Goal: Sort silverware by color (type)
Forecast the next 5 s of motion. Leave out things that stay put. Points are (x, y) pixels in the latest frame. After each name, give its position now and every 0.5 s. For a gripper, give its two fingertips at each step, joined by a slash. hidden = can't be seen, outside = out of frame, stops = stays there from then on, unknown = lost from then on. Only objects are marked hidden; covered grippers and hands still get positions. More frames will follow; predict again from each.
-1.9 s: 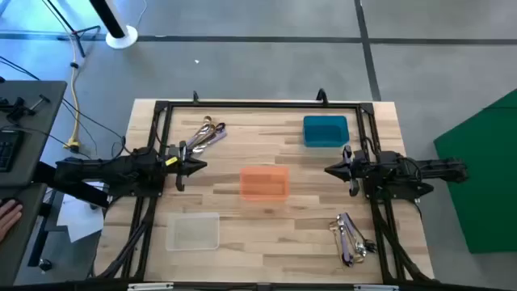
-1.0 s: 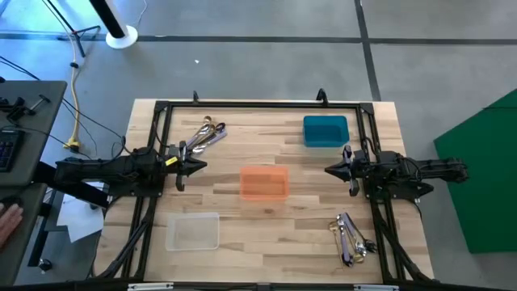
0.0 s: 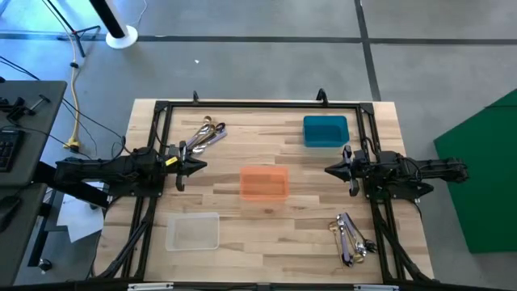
robot's left gripper: (207, 165)/(207, 165) (207, 165)/(207, 165) (207, 165)/(207, 165) (207, 165)/(207, 165) (207, 165)/(207, 165) (207, 165)/(207, 165) (207, 165)/(207, 165) (207, 165)/(207, 165) (207, 165)/(207, 165) (207, 165)/(207, 165) (185, 144)/(185, 144)
robot's right gripper: (325, 170)/(325, 170) (325, 170)/(325, 170) (325, 170)/(325, 170) (325, 170)/(325, 170) (325, 170)/(325, 170) (325, 168)/(325, 168) (325, 162)/(325, 162) (350, 136)/(350, 136) (351, 126)/(351, 126) (327, 134)/(327, 134) (325, 135)/(325, 135)

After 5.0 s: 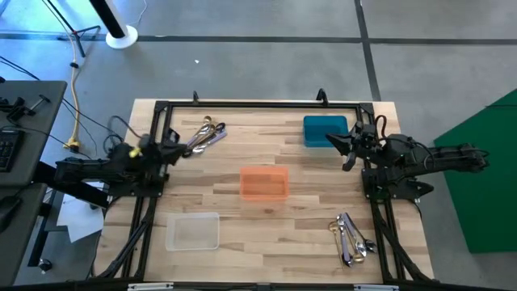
robot's left gripper: (185, 144)/(185, 144) (203, 134)/(203, 134) (214, 137)/(214, 137) (222, 143)/(222, 143) (227, 145)/(227, 146) (228, 146)/(228, 146) (227, 146)/(227, 146) (226, 133)/(226, 133) (205, 118)/(213, 124) (206, 135)/(214, 141) (206, 140)/(214, 146)
robot's right gripper: (325, 135)/(325, 135) (328, 130)/(328, 130) (310, 143)/(310, 143) (295, 150)/(295, 150) (291, 144)/(291, 144) (291, 145)/(291, 145) stops

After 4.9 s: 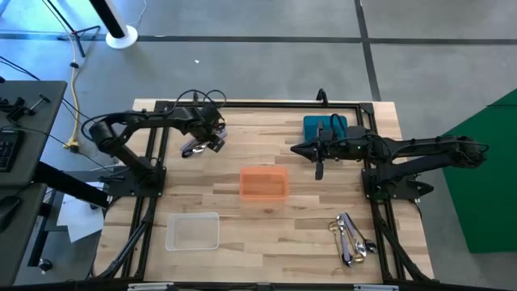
silver spoon with lavender handle: (210, 142) (212, 145) (213, 147) (213, 148) (214, 148) (215, 150) (221, 138) (231, 117) (242, 131) (246, 141) (246, 141)
robot's left gripper: (206, 139)/(214, 145) (210, 142)/(216, 147) (212, 146)/(217, 152) (211, 147)/(216, 153) (213, 152)/(214, 153) (213, 151)/(214, 151) (216, 147)/(216, 148) (233, 114)/(233, 115) (247, 132)/(247, 133) (248, 142)/(248, 143) (248, 141)/(248, 142)

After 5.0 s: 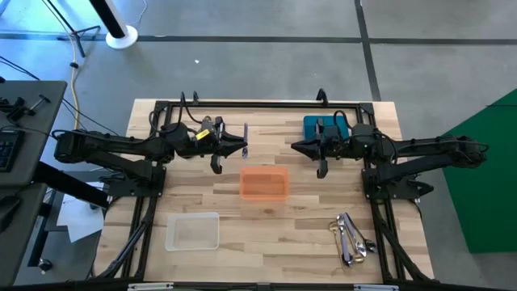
silver spoon with lavender handle: (246, 141) (246, 141) (247, 142) (249, 144) (250, 144) (253, 143) (254, 143) (261, 142) (271, 141) (294, 138) (309, 139)
robot's left gripper: (248, 141)/(248, 142) (248, 142)/(248, 143) (250, 144)/(250, 145) (253, 145)/(253, 146) (253, 144)/(253, 145) (253, 143)/(253, 143) (253, 143)/(253, 143) (252, 143)/(252, 146) (237, 134)/(239, 144) (234, 133)/(236, 142) (234, 132)/(236, 141)
robot's right gripper: (291, 145)/(291, 145) (291, 145)/(291, 145) (265, 141)/(266, 134) (249, 142)/(253, 129) (248, 141)/(250, 133) (249, 138)/(249, 137) (249, 138)/(249, 137) (249, 139)/(249, 138) (257, 137)/(257, 136) (294, 134)/(295, 133) (309, 133)/(309, 132)

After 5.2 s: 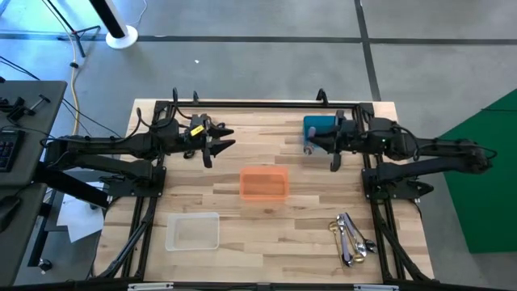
silver spoon with lavender handle: (310, 141) (308, 142) (311, 129) (322, 125) (329, 134) (327, 135) stops
robot's right gripper: (306, 137)/(307, 136) (303, 138)/(303, 137) (305, 124)/(306, 123) (318, 116)/(318, 115) (321, 129)/(321, 128) (322, 133)/(322, 132) (322, 137)/(322, 136) (321, 138)/(322, 135) (321, 139)/(324, 133) (323, 130)/(327, 123) (308, 135)/(309, 127)

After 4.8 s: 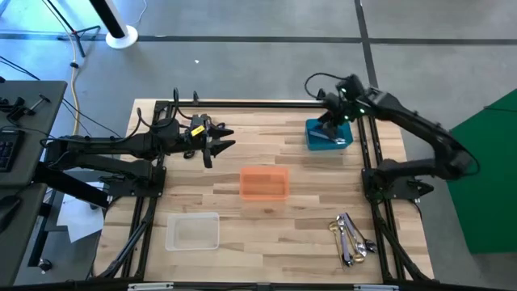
robot's right gripper: (314, 129)/(317, 122) (300, 144)/(300, 134) (297, 141)/(297, 130) (297, 141)/(297, 130) (297, 141)/(297, 130) (320, 177)/(323, 173) (347, 216)/(356, 214) (346, 237)/(356, 236) (341, 241)/(350, 240) (343, 239)/(349, 238) (344, 238)/(346, 238)

